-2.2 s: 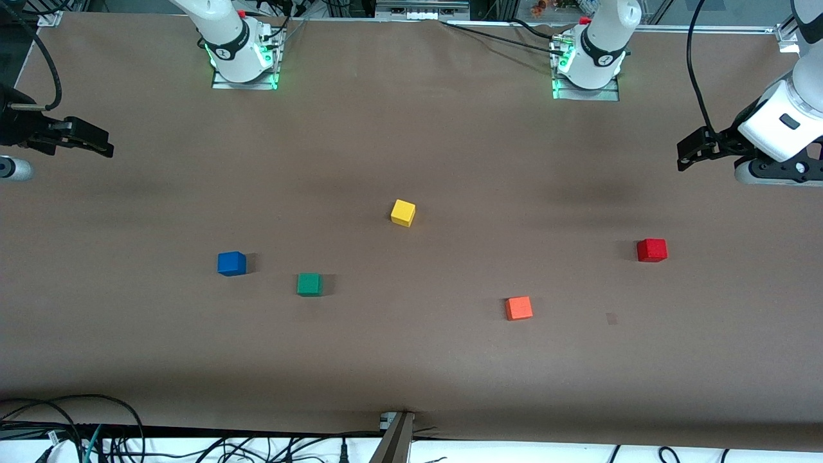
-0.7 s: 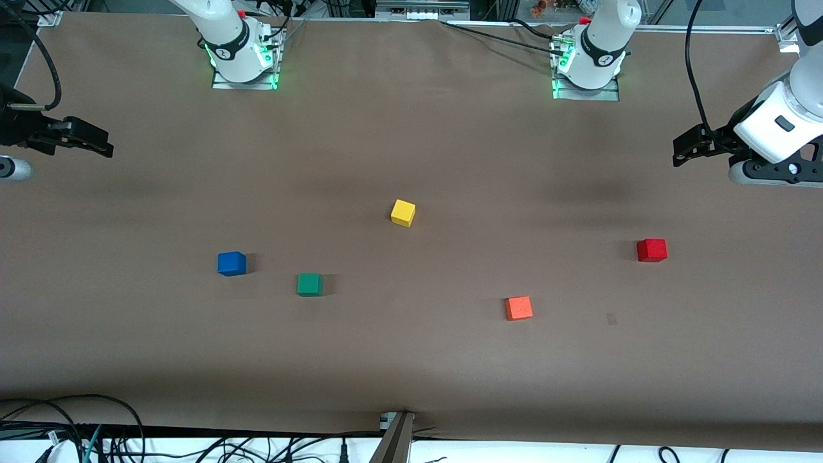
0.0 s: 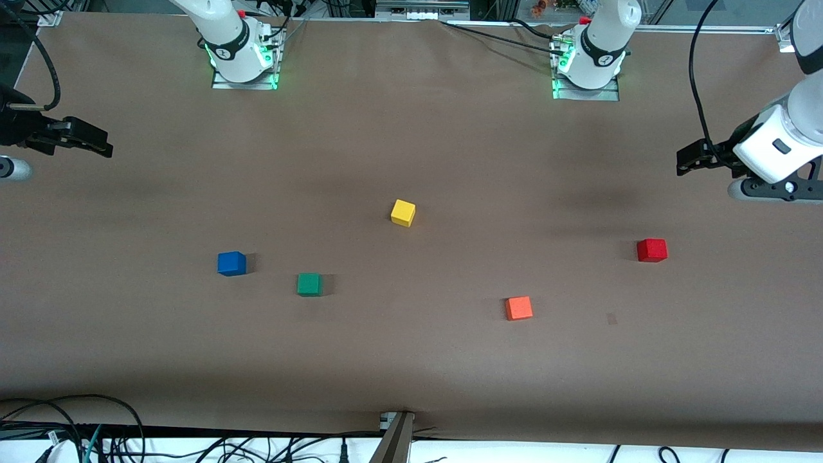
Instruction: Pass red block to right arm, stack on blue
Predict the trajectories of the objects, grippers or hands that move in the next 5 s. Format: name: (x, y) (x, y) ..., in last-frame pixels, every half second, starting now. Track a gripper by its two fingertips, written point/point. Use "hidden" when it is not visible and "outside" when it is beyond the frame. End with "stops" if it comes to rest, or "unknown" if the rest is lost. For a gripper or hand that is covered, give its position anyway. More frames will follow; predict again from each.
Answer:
red block: (652, 251) (652, 251) (652, 251) (652, 251) (652, 251) (652, 251) (650, 254) (648, 259) (646, 264) (583, 264) (512, 253)
robot's left gripper: (679, 170)/(729, 172) (692, 187)/(738, 188) (674, 240)/(714, 244) (655, 247)/(692, 250) (639, 249)/(673, 253) (637, 250)/(665, 253) (643, 255)/(663, 258) (654, 257)/(675, 265) (640, 257)/(656, 270) (573, 254)/(583, 274) (512, 243)/(515, 266)
robot's right gripper: (56, 150)/(108, 153) (56, 150)/(108, 153) (55, 150)/(107, 153) (55, 150)/(107, 153) (55, 150)/(107, 153) (55, 151)/(108, 153) (57, 152)/(108, 154) (61, 154)/(112, 157) (85, 169)/(134, 170) (144, 182)/(184, 179) (234, 199)/(257, 197)

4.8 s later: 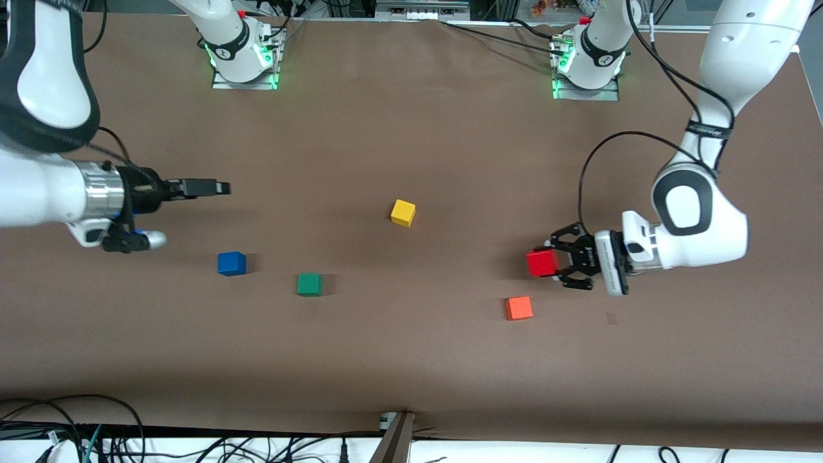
red block: (543, 262) (477, 241) (426, 233) (399, 227) (394, 232) (384, 232) (383, 233) (366, 239) (294, 243) (217, 244) (194, 250)
robot's left gripper: (537, 251)/(542, 273) (472, 228)/(473, 253) (422, 222)/(424, 247) (394, 216)/(396, 241) (388, 220)/(391, 245) (379, 219)/(382, 244) (378, 221)/(382, 246) (387, 220)/(396, 263) (437, 224)/(441, 269) (518, 206)/(515, 249) (601, 174)/(604, 215)
robot's right gripper: (195, 191)/(226, 188) (273, 212)/(285, 212) (330, 228)/(327, 230) (370, 228)/(368, 230) (388, 226)/(387, 228) (395, 226)/(394, 227) (396, 227)/(396, 228) (387, 232)/(387, 233) (301, 243)/(308, 241) (206, 243)/(225, 237) (182, 250)/(205, 245)

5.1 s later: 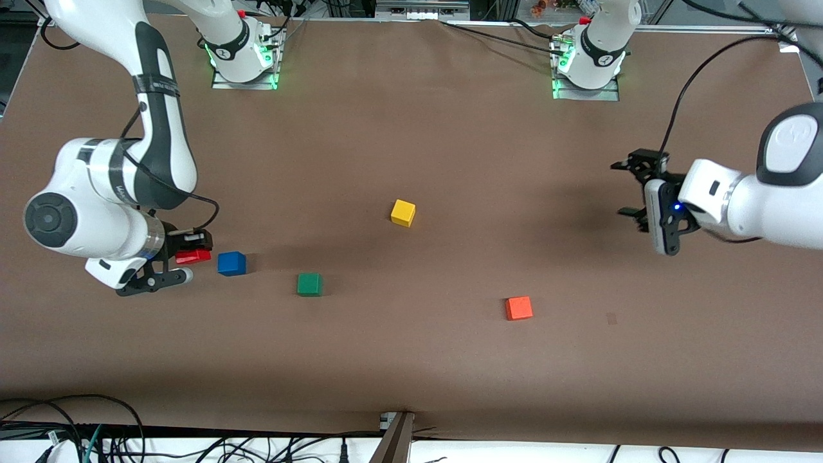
red block: (193, 251) (203, 254) (214, 257) (219, 258) stops
robot's left gripper: (612, 168)/(618, 209) (653, 167)/(685, 197) (645, 178)/(694, 190) (680, 186)/(737, 191) (683, 172)/(737, 174) (678, 172)/(732, 173) (672, 171)/(725, 172) stops
robot's right gripper: (184, 252)/(207, 247) (198, 260)/(220, 255) (208, 261)/(229, 257) (208, 262)/(229, 259) (214, 262)/(235, 259) (214, 262)/(235, 259) (214, 260)/(235, 258) (214, 260)/(235, 257) (204, 262)/(240, 257) (200, 265)/(237, 260) (172, 253)/(212, 248)

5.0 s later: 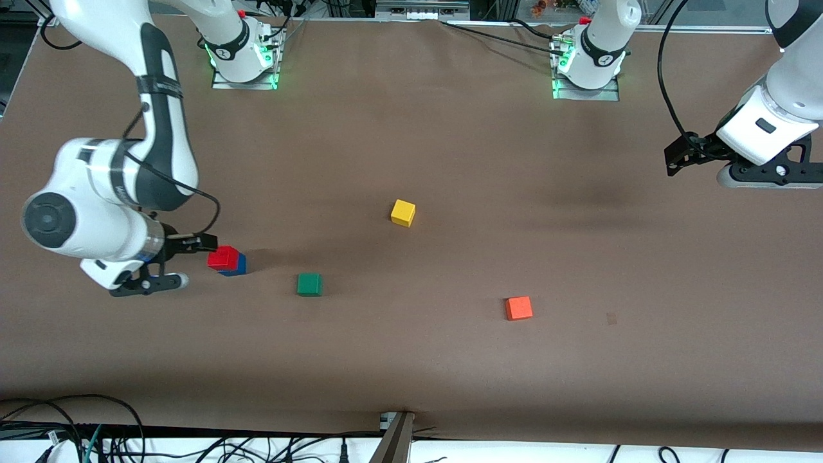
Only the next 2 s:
robot's right gripper: (172, 253)/(212, 248) (134, 219)/(177, 215) (82, 160)/(128, 160) (58, 143)/(113, 143) (46, 117)/(103, 116)

